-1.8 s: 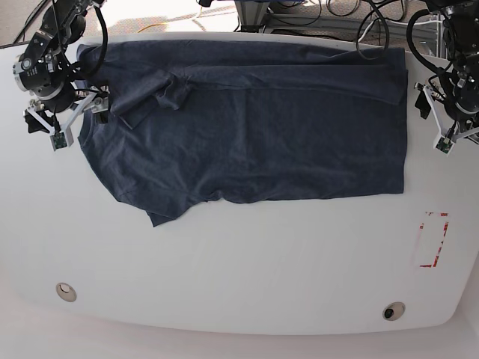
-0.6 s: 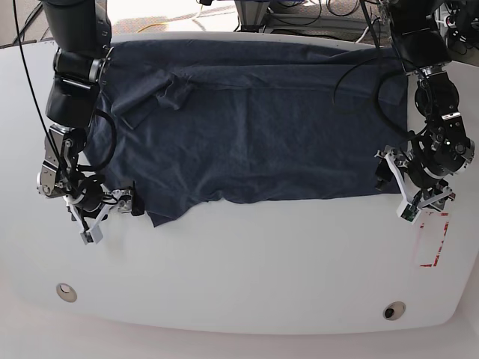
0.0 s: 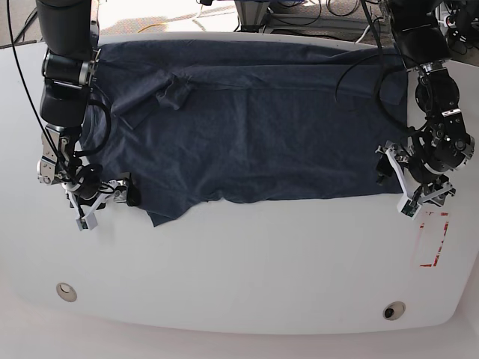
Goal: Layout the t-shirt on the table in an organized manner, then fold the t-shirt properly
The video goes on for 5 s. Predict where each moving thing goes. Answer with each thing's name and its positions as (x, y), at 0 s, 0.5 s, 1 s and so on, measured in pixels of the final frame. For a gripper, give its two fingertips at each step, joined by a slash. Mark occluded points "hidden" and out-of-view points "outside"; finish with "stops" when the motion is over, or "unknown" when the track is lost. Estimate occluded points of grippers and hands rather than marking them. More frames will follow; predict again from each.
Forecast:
robot's left gripper: (408, 202)/(379, 186) (409, 210)/(380, 195) (402, 213)/(375, 201) (399, 212)/(372, 202) (403, 201)/(377, 192) (400, 195)/(375, 187) (389, 195)/(377, 191) (382, 193)/(382, 193) (384, 192)/(383, 192) (388, 202)/(387, 202) (390, 195)/(389, 195)
robot's right gripper: (138, 205)/(107, 206) (145, 194)/(117, 199) (137, 193)/(129, 195) (135, 193)/(131, 194) (135, 193)/(131, 193) (135, 192)/(131, 193) (135, 192)/(131, 193) (135, 192)/(131, 193) (134, 192)/(132, 193) (130, 205)/(128, 205) (121, 194)/(119, 194)

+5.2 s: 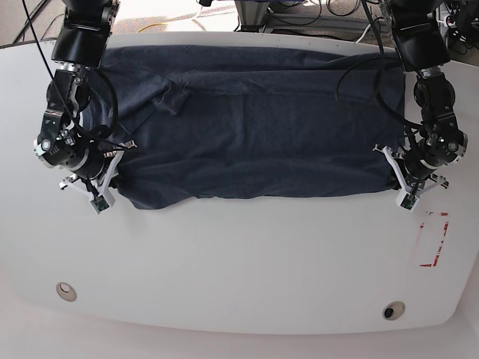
dark blue t-shirt: (240, 123) (241, 118) (241, 108) (242, 97) (242, 91) (244, 88) (248, 87) (254, 87) (260, 88) stops
robot's left gripper: (390, 190)/(389, 190) (394, 181)/(394, 181) (403, 165)/(402, 164) (417, 148)/(416, 148) (421, 132)/(415, 128) (436, 129)/(411, 113) (455, 134)/(429, 115) (460, 153)/(433, 134) (469, 161)/(441, 143) (471, 154)/(446, 137) (462, 150)/(434, 136)
robot's right gripper: (121, 186)/(120, 187) (120, 172)/(118, 173) (121, 157)/(119, 158) (115, 135)/(113, 136) (116, 123)/(114, 124) (123, 111)/(103, 123) (122, 103)/(85, 125) (117, 116)/(79, 137) (107, 126)/(69, 145) (111, 127)/(72, 146) (112, 129)/(73, 147)

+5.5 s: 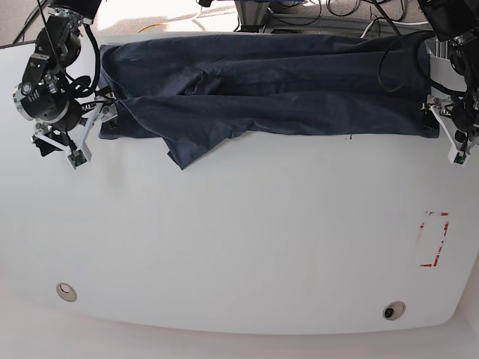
robot's left gripper: (454, 142)/(426, 133) (445, 136)/(418, 128) (426, 132)/(423, 131) (432, 152)/(431, 152) (429, 127)/(428, 126) (435, 100)/(434, 100) (450, 102)/(424, 89) (465, 111)/(430, 90) (471, 124)/(435, 105) (429, 109)/(422, 105) (421, 98)/(420, 98)
robot's right gripper: (113, 129)/(74, 147) (114, 128)/(75, 146) (116, 127)/(77, 145) (116, 127)/(77, 145) (116, 128)/(77, 146) (116, 128)/(77, 146) (116, 129)/(77, 146) (122, 128)/(84, 146) (123, 131)/(84, 148) (138, 148)/(126, 154) (173, 124)/(172, 125)

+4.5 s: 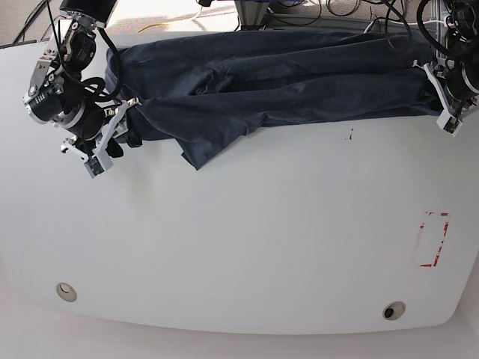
dark blue t-shirt: (268, 85) (268, 85) (268, 85) (268, 85) (266, 93) (261, 116) (250, 130) (243, 131) (237, 128) stops
robot's left gripper: (430, 110)/(420, 104) (421, 98)/(420, 98) (423, 108)/(423, 108) (411, 102)/(411, 102) (404, 93)/(404, 92) (396, 131)/(396, 131) (377, 156)/(376, 156) (370, 151)/(370, 151) (377, 160)/(376, 159) (394, 183)/(367, 162) (412, 187)/(384, 168)
robot's right gripper: (137, 146)/(122, 154) (172, 127)/(171, 128) (169, 124)/(169, 124) (180, 114)/(180, 115) (180, 105)/(180, 106) (177, 125)/(176, 125) (155, 146)/(154, 146) (145, 148)/(144, 148) (129, 162)/(129, 162) (141, 185)/(124, 194) (165, 193)/(143, 201)

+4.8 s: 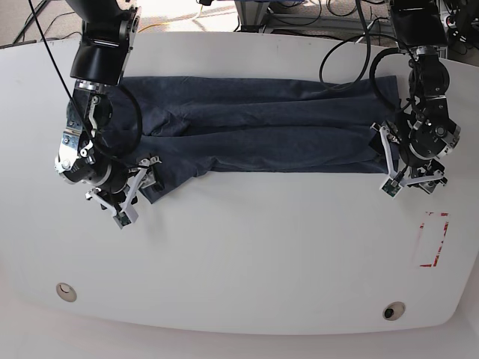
robot's left gripper: (403, 184)/(376, 164) (418, 191)/(389, 173) (417, 191)/(389, 172) (417, 191)/(389, 172) (417, 190)/(389, 171) (416, 190)/(388, 171) (415, 182)/(387, 165) (415, 182)/(387, 164) (415, 182)/(387, 164) (411, 183)/(386, 167) (399, 181)/(391, 176)
robot's right gripper: (158, 191)/(135, 201) (167, 193)/(146, 198) (165, 193)/(148, 197) (165, 193)/(165, 193) (158, 198)/(158, 198) (158, 164)/(157, 164) (160, 131)/(159, 131) (170, 103)/(146, 120) (154, 108)/(129, 123) (154, 148)/(151, 150) (160, 136)/(158, 137)

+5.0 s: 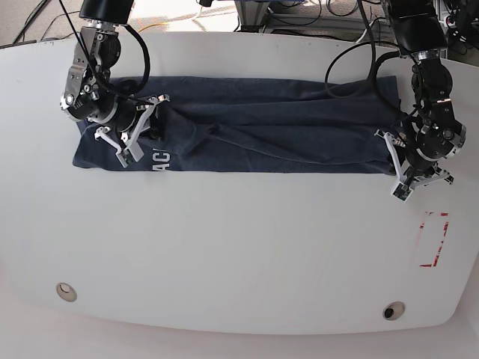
dark blue t-shirt: (236, 125) (237, 125) (237, 125) (238, 125) (238, 125) (237, 125) (237, 124) (232, 128) (214, 127) (199, 128) (188, 128)
robot's left gripper: (399, 181)/(391, 176) (406, 172)/(399, 168) (425, 168)/(391, 155) (409, 140)/(380, 130) (398, 140)/(369, 131) (368, 141)/(354, 136) (368, 141)/(365, 140) (358, 150)/(356, 148) (302, 142)/(300, 140) (264, 152)/(262, 150) (241, 144)/(238, 142)

